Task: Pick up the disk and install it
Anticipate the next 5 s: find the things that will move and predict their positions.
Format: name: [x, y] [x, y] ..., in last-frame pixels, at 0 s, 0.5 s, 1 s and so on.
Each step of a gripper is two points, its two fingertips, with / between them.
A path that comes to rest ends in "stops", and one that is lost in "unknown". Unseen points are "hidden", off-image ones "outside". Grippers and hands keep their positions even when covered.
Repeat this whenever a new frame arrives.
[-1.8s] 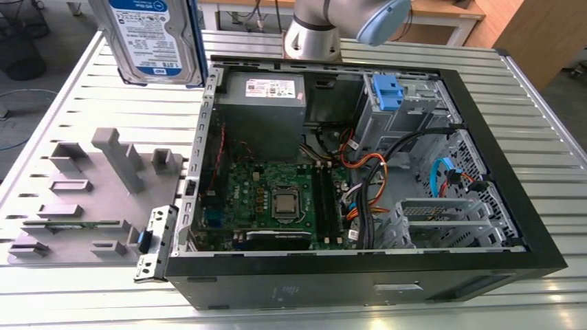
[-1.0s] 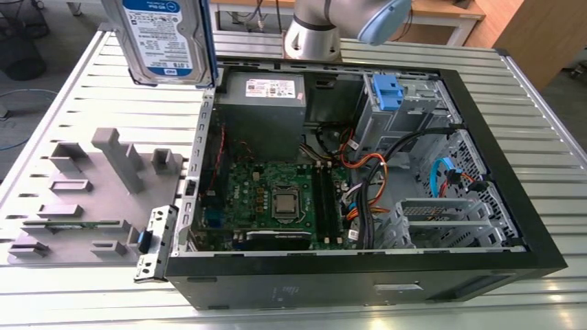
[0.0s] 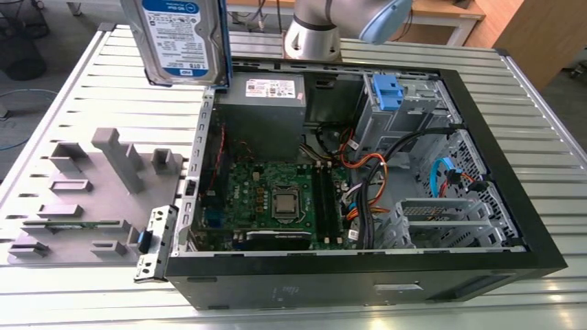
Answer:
hard disk in blue caddy: [179, 34] [182, 34] [184, 34] [187, 34] [190, 34] [195, 35] [202, 35] [213, 35] [224, 36] [234, 36] [243, 37]
gripper: outside/[173, 4] outside/[182, 4] outside/[184, 4] outside/[185, 4] outside/[186, 4] outside/[190, 4] outside/[200, 5] outside/[211, 5] outside/[224, 6] outside/[235, 6] outside/[245, 7]

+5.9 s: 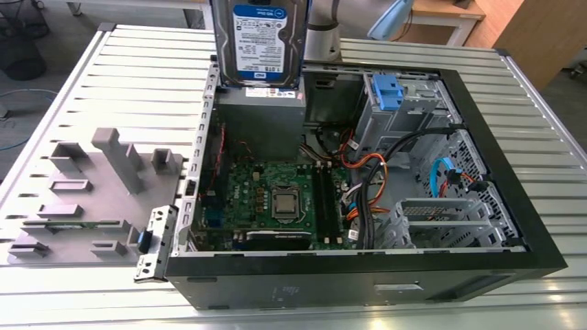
hard disk in blue caddy: [260, 38] [270, 38] [279, 39] [288, 39] [298, 40] [309, 41] [319, 41] [329, 41] [340, 42] [348, 42] [350, 43]
gripper: outside/[262, 8] outside/[272, 8] outside/[283, 8] outside/[294, 9] outside/[305, 9] outside/[316, 10] outside/[326, 10] outside/[338, 10] outside/[349, 11] outside/[356, 11] outside/[359, 11]

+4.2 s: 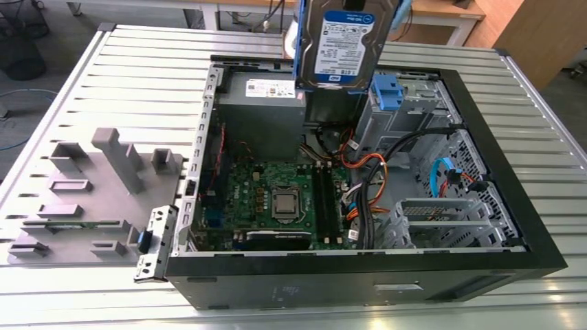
hard disk in blue caddy: [344, 42] [349, 43] [350, 43] [351, 44] [352, 45] [353, 47] [354, 51] [356, 57] [358, 64] [360, 73] [364, 84]
gripper: outside/[352, 11] outside/[358, 11] outside/[359, 11] outside/[360, 11] [357, 1]/[360, 13] [358, 4]/[361, 16] [360, 8]/[363, 20] [362, 13]/[365, 26] [364, 21]/[368, 34] [368, 30]/[372, 45] [371, 40]/[376, 55]

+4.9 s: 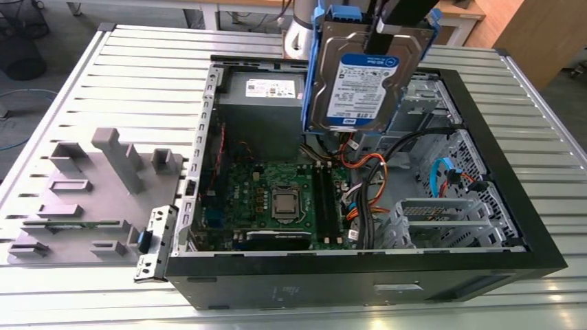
hard disk in blue caddy: [363, 82] [367, 92] [370, 103] [374, 116] [378, 129] [383, 141] [384, 145] [385, 147] [386, 148] [391, 150] [400, 150]
gripper: [371, 38]/[375, 53] [374, 48]/[379, 64] [378, 58]/[383, 76] [383, 71]/[388, 90] [388, 84]/[394, 105] [393, 98]/[399, 120] [395, 105]/[402, 128] [396, 106]/[403, 129] [396, 106]/[403, 129] [401, 106]/[408, 129] [410, 106]/[418, 129]

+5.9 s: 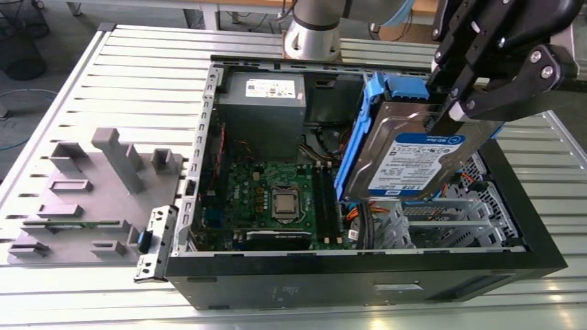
hard disk in blue caddy: [416, 150] [421, 151] [425, 151] [429, 151] [432, 152] [436, 152] [445, 153] [455, 154] [463, 154] [469, 156] [468, 158]
gripper: [430, 107]/[439, 129] [440, 107]/[450, 130] [442, 107]/[452, 130] [442, 107]/[452, 130] [444, 108]/[453, 130] [450, 109]/[460, 131] [460, 110]/[470, 132] [469, 110]/[480, 133] [480, 111]/[491, 133] [486, 112]/[497, 134] [485, 114]/[496, 136]

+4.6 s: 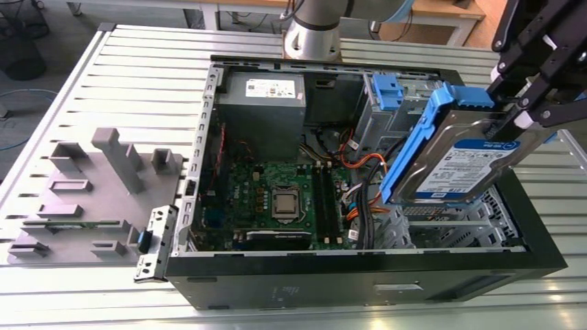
hard disk in blue caddy: [471, 156] [467, 159] [465, 162] [464, 165] [468, 167] [472, 167] [475, 168] [478, 169] stops
gripper: [486, 112]/[498, 134] [484, 115]/[495, 137] [480, 120]/[491, 142] [478, 124]/[489, 146] [482, 125]/[493, 147] [487, 126]/[498, 148] [492, 127]/[503, 148] [494, 127]/[505, 149] [495, 129]/[506, 151] stops

